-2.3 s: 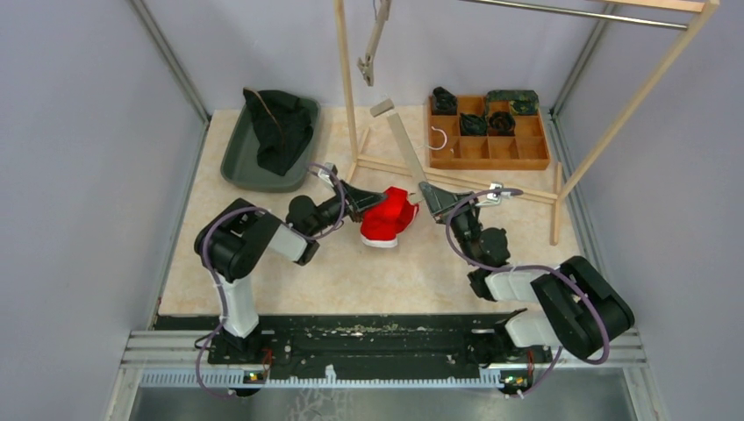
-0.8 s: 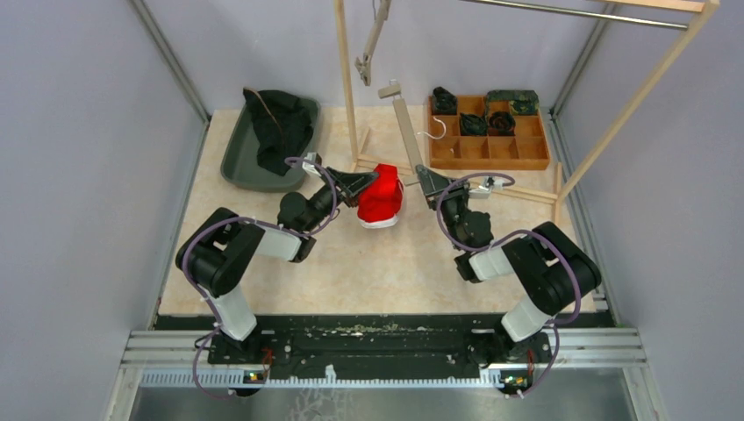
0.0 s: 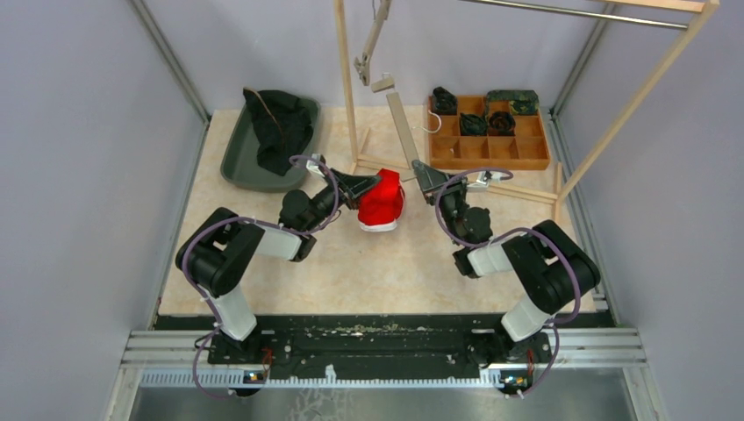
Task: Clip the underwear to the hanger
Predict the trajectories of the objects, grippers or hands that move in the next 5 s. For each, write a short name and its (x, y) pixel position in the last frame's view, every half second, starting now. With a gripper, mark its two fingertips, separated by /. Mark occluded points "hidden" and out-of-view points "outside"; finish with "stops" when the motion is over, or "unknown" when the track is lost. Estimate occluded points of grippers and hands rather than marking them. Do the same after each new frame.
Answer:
red underwear: (381, 201) (381, 199) (381, 198) (382, 196) (386, 191) (388, 184) stops
beige clip hanger: (402, 128) (402, 128) (411, 133) (421, 133) (430, 127) (433, 122) (420, 123) (417, 124) (414, 126) stops
robot's left gripper: (381, 177)/(381, 177) (381, 175)/(381, 175) (381, 176)/(381, 176) (382, 173)/(382, 173) (386, 169)/(386, 169) (387, 161)/(387, 161) stops
robot's right gripper: (416, 161)/(416, 163) (416, 161)/(416, 163) (423, 164)/(423, 166) (434, 165)/(433, 167) (441, 162)/(439, 164) (440, 155)/(439, 157) (428, 154)/(427, 156) (425, 154)/(424, 157) (423, 154)/(422, 157) stops

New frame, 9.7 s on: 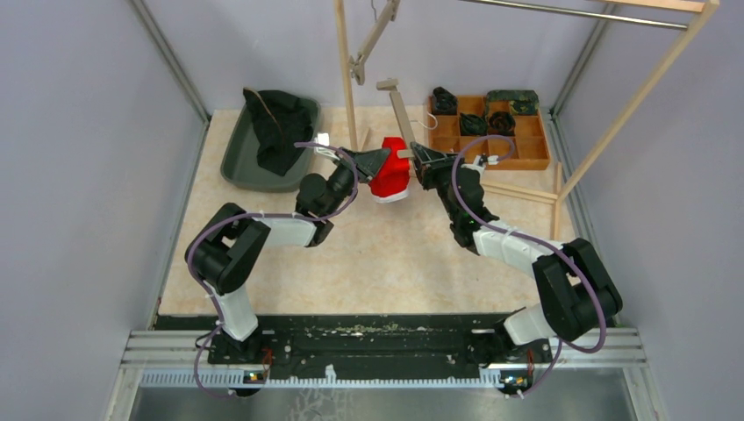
red underwear: (389, 171) (389, 171) (389, 172) (389, 173) (389, 173) (389, 173) (389, 172) (386, 178) (389, 200) (392, 222) (387, 231)
beige clip hanger: (401, 117) (401, 118) (401, 119) (400, 120) (400, 121) (398, 120) (397, 120) (402, 160) (409, 184) (415, 210) (414, 231)
robot's left gripper: (390, 149)/(390, 149) (390, 149)/(390, 149) (390, 151)/(390, 151) (390, 151)/(390, 151) (391, 151)/(391, 151) (390, 150)/(390, 150) (390, 150)/(390, 150) (388, 156)/(388, 156) (394, 193)/(394, 193) (406, 229)/(406, 229) (389, 246)/(390, 246)
robot's right gripper: (412, 146)/(412, 149) (412, 146)/(412, 149) (411, 147)/(411, 151) (411, 149)/(411, 152) (411, 149)/(410, 152) (408, 147)/(408, 151) (407, 145)/(407, 151) (408, 142)/(407, 158) (428, 167)/(428, 188) (450, 184)/(465, 203) (441, 189)/(465, 201)

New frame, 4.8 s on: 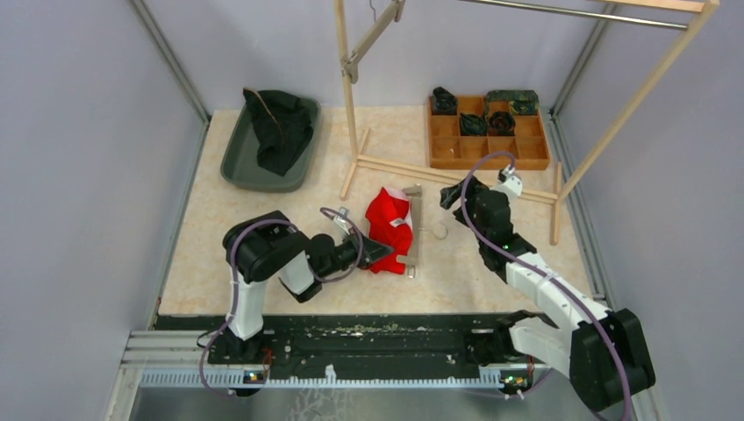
red underwear: (389, 230) (383, 231) (380, 234) (381, 233) (382, 232) (382, 231) (382, 229) (376, 228) (374, 230) (380, 230) (384, 231)
beige clip hanger: (415, 230) (412, 231) (412, 231) (412, 231) (412, 231) (411, 231) (405, 230) (397, 228) (395, 229) (400, 231) (404, 232)
robot's left gripper: (394, 248)/(394, 248) (369, 241)/(378, 234) (391, 199)/(411, 206) (402, 219)/(421, 227) (402, 216)/(421, 223) (406, 217)/(421, 224) (409, 218)/(418, 222) (392, 222)/(401, 225) (398, 217)/(407, 220) (408, 219)/(417, 222) (410, 219)/(419, 223)
robot's right gripper: (445, 190)/(467, 204) (440, 191)/(463, 201) (445, 187)/(469, 197) (470, 176)/(492, 189) (475, 176)/(496, 189) (474, 177)/(495, 190) (474, 177)/(495, 191) (459, 185)/(478, 198) (438, 185)/(452, 198) (431, 185)/(443, 196) (429, 184)/(438, 194)

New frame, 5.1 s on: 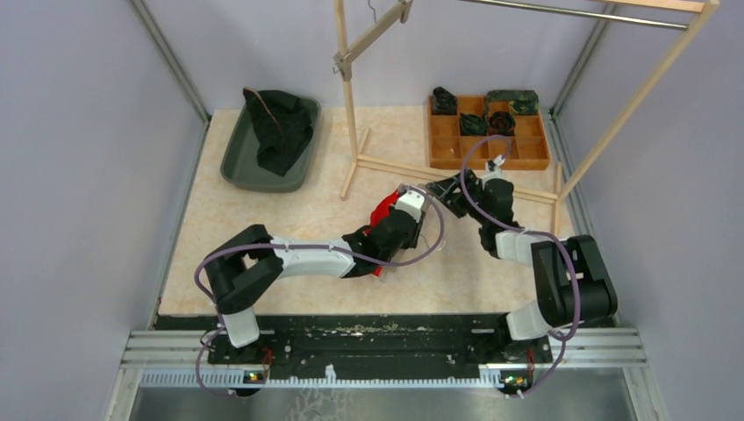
red underwear: (385, 231) (386, 231) (388, 235) (388, 242) (393, 245) (398, 252) (398, 252) (398, 252) (391, 250) (383, 246) (373, 242)
beige clip hanger: (405, 233) (406, 233) (410, 233) (418, 237) (433, 245) (436, 253) (436, 254) (436, 255) (432, 252) (426, 246) (415, 233)
robot's left gripper: (412, 218)/(421, 222) (414, 218)/(423, 222) (406, 211)/(431, 223) (376, 195)/(409, 202) (379, 196)/(408, 203) (402, 185)/(427, 193) (403, 196)/(419, 202) (413, 195)/(417, 196) (404, 194)/(404, 194) (386, 163)/(386, 163) (361, 158)/(361, 158)
robot's right gripper: (428, 185)/(438, 194) (430, 186)/(435, 191) (432, 186)/(433, 187) (440, 191)/(441, 192) (459, 201)/(460, 201) (461, 208)/(462, 209) (461, 209)/(462, 209) (461, 210)/(462, 211) (461, 209)/(462, 210) (449, 194)/(450, 194) (432, 183)/(432, 183)

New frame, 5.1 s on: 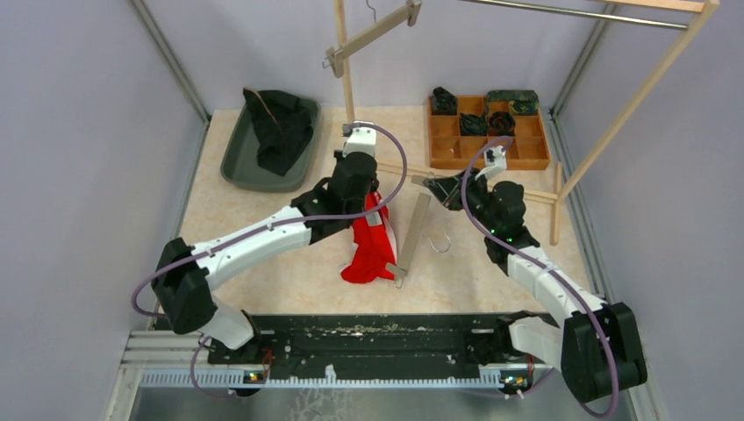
red underwear: (371, 241) (374, 242) (379, 243) (384, 244) (390, 241) (391, 240) (394, 244) stops
beige clip hanger: (413, 230) (418, 233) (423, 237) (429, 242) (430, 243) (433, 246) (436, 249) stops
robot's left gripper: (356, 156)/(356, 156) (377, 160)/(377, 160) (396, 157)/(396, 157) (408, 165)/(408, 165) (413, 164)/(432, 169) (397, 168)/(419, 175) (419, 180)/(435, 192) (423, 186)/(438, 200) (426, 190)/(439, 201) (437, 195)/(439, 196) (426, 198)/(426, 198)
robot's right gripper: (428, 181)/(429, 181) (433, 186)/(435, 186) (437, 190)/(439, 190) (453, 198)/(455, 198) (456, 200)/(458, 200) (461, 202)/(462, 203) (465, 207)/(466, 207) stops

